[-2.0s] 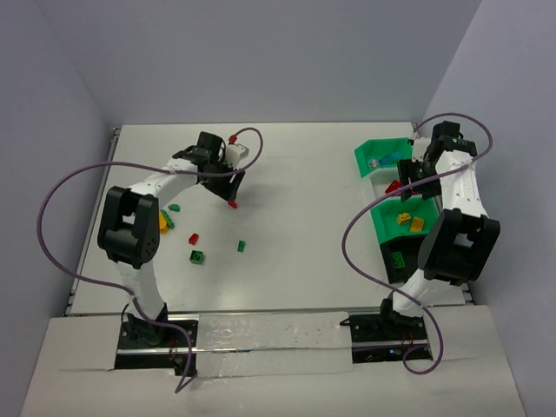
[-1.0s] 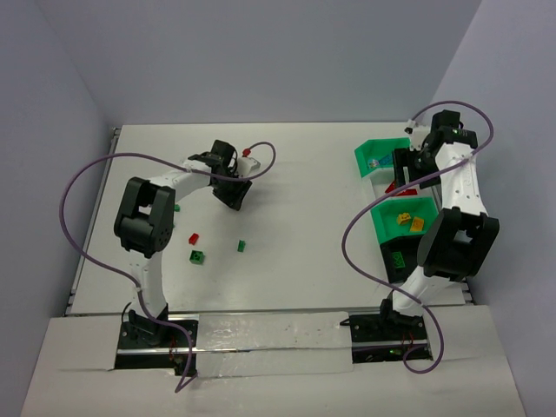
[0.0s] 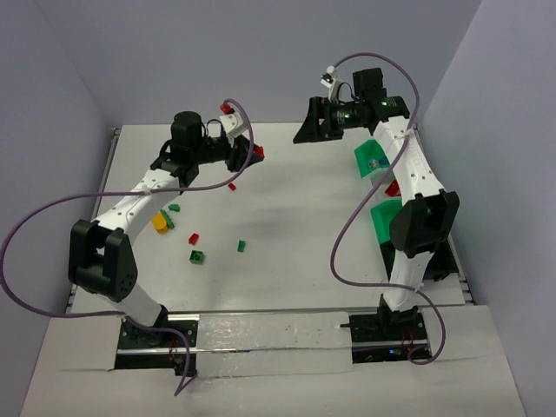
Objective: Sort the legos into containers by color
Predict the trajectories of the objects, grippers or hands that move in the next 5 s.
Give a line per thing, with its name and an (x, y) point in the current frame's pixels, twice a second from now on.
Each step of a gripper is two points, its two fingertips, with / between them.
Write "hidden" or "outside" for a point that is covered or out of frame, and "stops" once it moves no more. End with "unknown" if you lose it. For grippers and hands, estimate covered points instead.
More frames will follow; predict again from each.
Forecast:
red lego brick: (259, 152) (267, 156) (269, 160) hidden hidden (392, 165) (397, 182) (395, 184) (394, 183) (394, 183) hidden
robot's left gripper: (259, 149)/(263, 157) (268, 151)/(271, 161) (269, 153)/(273, 162) (269, 154)/(273, 163) (244, 139)/(261, 160) (233, 156)/(253, 171) (228, 164)/(249, 176) (225, 175)/(241, 186) (226, 185)/(237, 194) (231, 185)/(239, 192) (234, 187)/(238, 190)
robot's right gripper: (293, 141)/(309, 140) (270, 150)/(284, 148) (267, 154)/(280, 152) (265, 159)/(267, 159) (323, 150)/(327, 150) (392, 167)/(397, 166) (393, 182)/(401, 181) (387, 185)/(410, 182) (382, 179)/(408, 177) (382, 180)/(408, 178) (376, 173)/(402, 171)

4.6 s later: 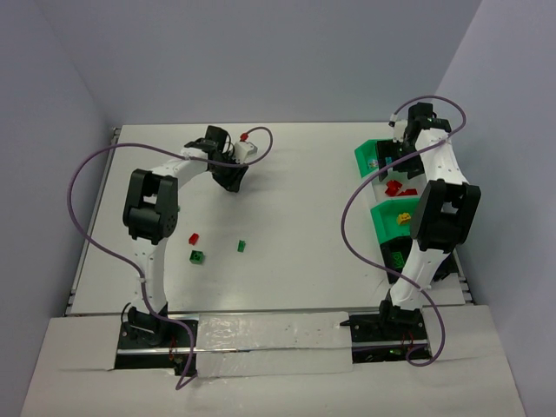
tiny red lego brick: hidden hidden hidden (267, 163) (270, 159) (271, 159) (270, 158) (299, 155) (390, 166) (403, 180) (399, 185)
robot's left gripper: (232, 185)/(239, 191) (237, 188)/(241, 192) (259, 152)/(261, 158) (269, 160)/(271, 168) (272, 156)/(274, 163) (273, 156)/(275, 163) (273, 153)/(275, 160) (253, 127)/(270, 152) (211, 145)/(236, 156) (187, 182)/(210, 194) (185, 213)/(198, 233)
robot's right gripper: (381, 180)/(408, 178) (370, 164)/(396, 163) (301, 148)/(319, 148) (279, 152)/(292, 154) (271, 155)/(280, 157) (269, 158)/(275, 158) (269, 157)/(271, 157) (292, 154)/(293, 154) (393, 165)/(395, 165) (404, 181)/(406, 181) (397, 185)/(414, 184)

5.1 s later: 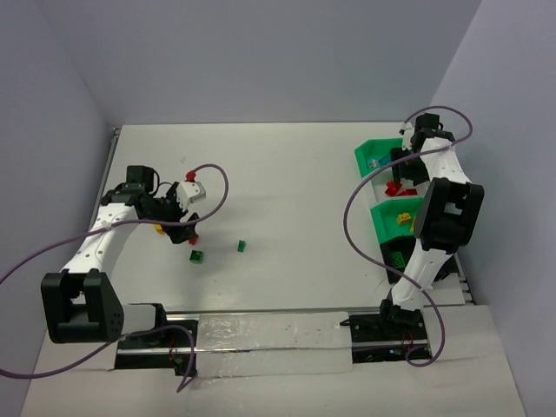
small red lego brick: (194, 238) (194, 238) hidden hidden (208, 221) (244, 162) (259, 162) (264, 163) (266, 163) (276, 161) (325, 154)
robot's left gripper: (186, 215)/(197, 236) (187, 229)/(194, 244) (188, 237)/(200, 247) (190, 239)/(198, 244) (204, 228)/(207, 230) (247, 159)/(249, 163) (264, 160)/(265, 164) (265, 162)/(267, 165) (268, 162)/(269, 166) (261, 149)/(274, 175) (240, 144)/(258, 166)
robot's right gripper: (395, 185)/(413, 184) (380, 182)/(399, 180) (379, 178)/(398, 176) (378, 178)/(397, 176) (361, 170)/(379, 169) (288, 154)/(299, 152) (268, 163)/(276, 162) (264, 159)/(270, 158) (265, 160)/(267, 160) (266, 160)/(267, 160) (317, 151)/(319, 151)

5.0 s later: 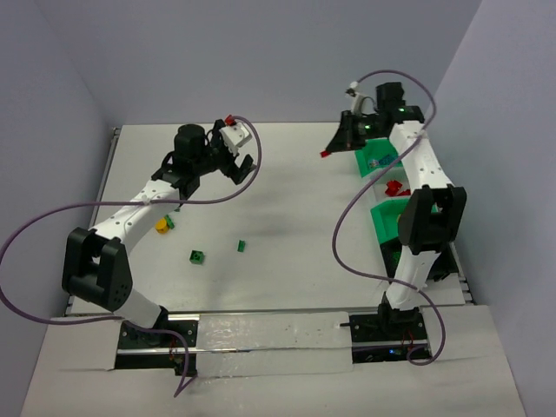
small red lego brick: (325, 154) (389, 167) (402, 179) (399, 193) (399, 193) (399, 193) (399, 193) (399, 193) hidden hidden hidden
rounded yellow lego brick: (159, 222) (159, 222) (159, 222) (159, 222) (159, 222) (161, 222) (160, 221) (163, 217) (197, 190) (246, 175) (255, 171)
flat green lego plate: (167, 219) (167, 219) (167, 219) (167, 219) (167, 219) (168, 220) (167, 218) (170, 215) (206, 187) (255, 173) (264, 169)
robot's left gripper: (239, 143)/(257, 166) (235, 146)/(254, 167) (225, 151)/(245, 170) (183, 159)/(207, 171) (145, 201)/(170, 210) (150, 214)/(165, 230) (154, 211)/(165, 228) (158, 213)/(166, 227) (178, 180)/(186, 199) (246, 166)/(251, 186) (256, 161)/(262, 181)
robot's right gripper: (326, 150)/(327, 150) (396, 163)/(398, 163) (400, 172)/(411, 172) (380, 170)/(398, 168) (335, 160)/(359, 152) (336, 160)/(360, 153) (336, 162)/(360, 154) (329, 163)/(352, 155) (308, 160)/(328, 157) (267, 158)/(282, 159) (259, 167)/(274, 169)

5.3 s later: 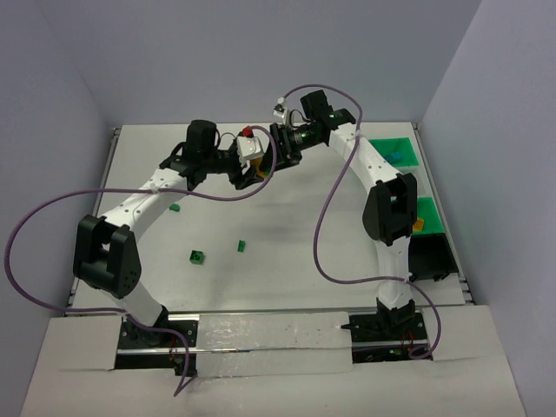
rounded yellow lego brick: (258, 168) (259, 168) (261, 169) (261, 170) (260, 170) (259, 170) (259, 169) (258, 167) (258, 167) (260, 163) (268, 162)
flat green lego plate: (266, 166) (267, 166) (271, 165) (286, 159) (331, 161) (388, 193) (418, 231) (424, 249) (421, 255) hidden hidden
robot's left gripper: (259, 159)/(264, 179) (260, 157)/(265, 178) (261, 159)/(267, 179) (258, 161)/(264, 180) (259, 162)/(265, 181) (259, 164)/(265, 183) (259, 162)/(265, 180) (257, 162)/(263, 179) (255, 161)/(262, 178) (259, 156)/(265, 174) (271, 153)/(277, 173)
robot's right gripper: (260, 169)/(269, 170) (263, 166)/(267, 168) (265, 168)/(270, 170) (279, 160)/(283, 162) (327, 150)/(333, 151) (382, 198)/(390, 198) (413, 239)/(423, 238) (420, 247)/(430, 245) (416, 253)/(441, 246) (347, 170)/(369, 165) (279, 152)/(295, 153)

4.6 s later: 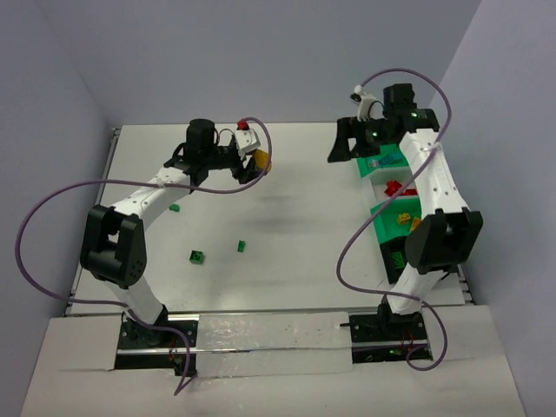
rounded yellow lego brick: (262, 161) (269, 162) (273, 162) (274, 162) (357, 163) (404, 207) (411, 215) (406, 223) stops
robot's left gripper: (261, 154)/(267, 172) (272, 153)/(278, 173) (274, 153)/(280, 173) (271, 146)/(280, 174) (257, 142)/(269, 168) (255, 145)/(268, 169) (243, 147)/(258, 169) (201, 160)/(219, 177) (157, 180)/(175, 190) (155, 187)/(160, 199) (169, 201)/(169, 213)
robot's right gripper: (328, 160)/(348, 156) (274, 153)/(289, 155) (270, 157)/(278, 159) (274, 154)/(280, 155) (357, 159)/(365, 159) (402, 207)/(413, 207) (407, 207)/(418, 206) (402, 214)/(424, 214) (399, 178)/(429, 178) (379, 162)/(407, 159) (373, 157)/(401, 153)

